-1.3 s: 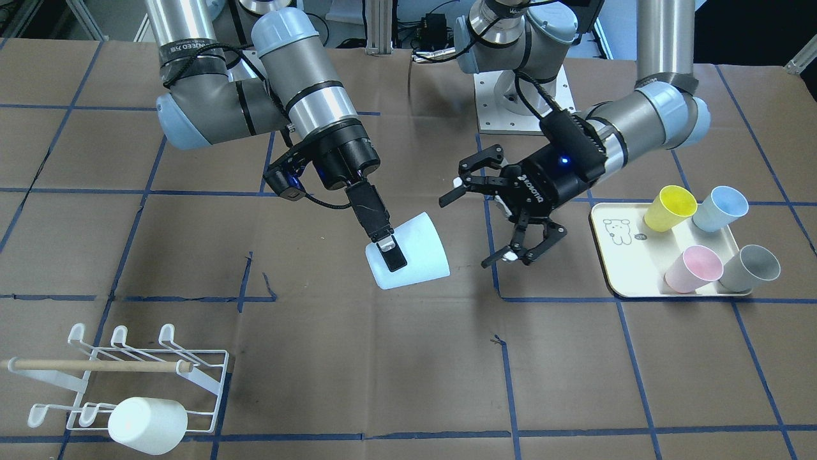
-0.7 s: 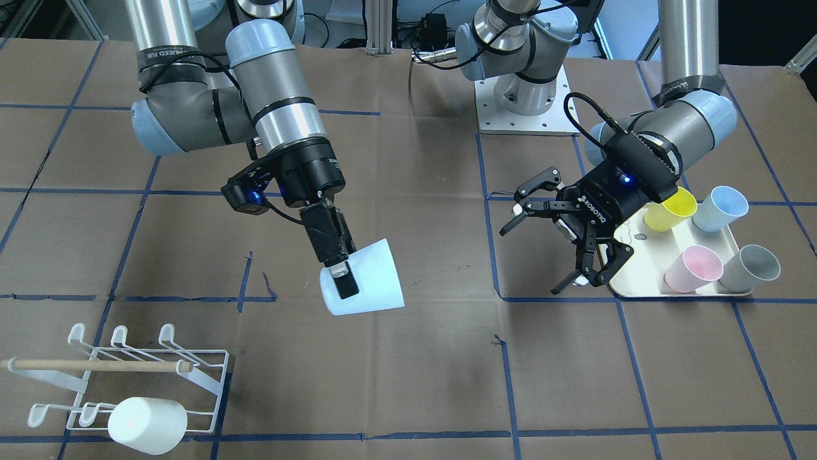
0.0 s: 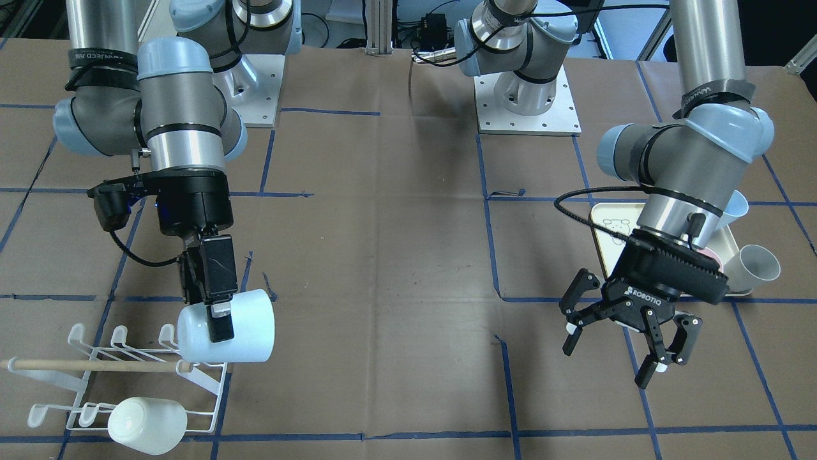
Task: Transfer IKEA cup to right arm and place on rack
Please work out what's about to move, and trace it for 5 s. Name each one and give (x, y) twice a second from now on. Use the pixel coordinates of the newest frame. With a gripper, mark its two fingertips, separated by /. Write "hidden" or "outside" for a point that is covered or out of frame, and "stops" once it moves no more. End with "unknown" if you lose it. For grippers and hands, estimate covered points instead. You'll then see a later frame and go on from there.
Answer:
pale blue cup: (227, 328) (130, 351) (34, 375) (4, 400) (0, 425) (14, 423) (33, 421) (56, 418) stops
robot's left gripper: (635, 383)/(568, 353) (627, 345)/(559, 331) (624, 235)/(557, 229) (602, 190)/(541, 193) (590, 177)/(532, 181) stops
robot's right gripper: (222, 338)/(209, 338) (138, 359)/(94, 358) (18, 384)/outside outside outside (21, 443)/outside (35, 435)/outside (40, 429)/outside (14, 415)/outside (11, 360)/outside (119, 271)/(41, 271)

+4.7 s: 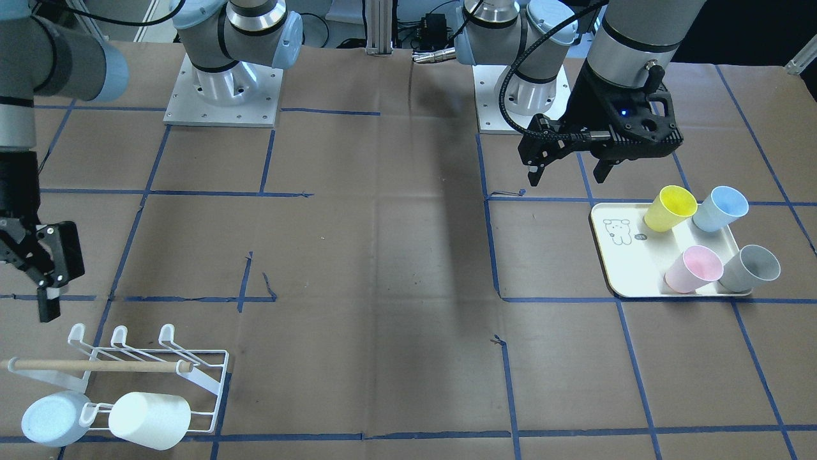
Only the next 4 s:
robot's right gripper: (44, 325)/outside (156, 249)/(83, 252) (223, 188)/(160, 192) (230, 167)/(170, 163) (238, 159)/(177, 153) (252, 162)/(190, 158) stops

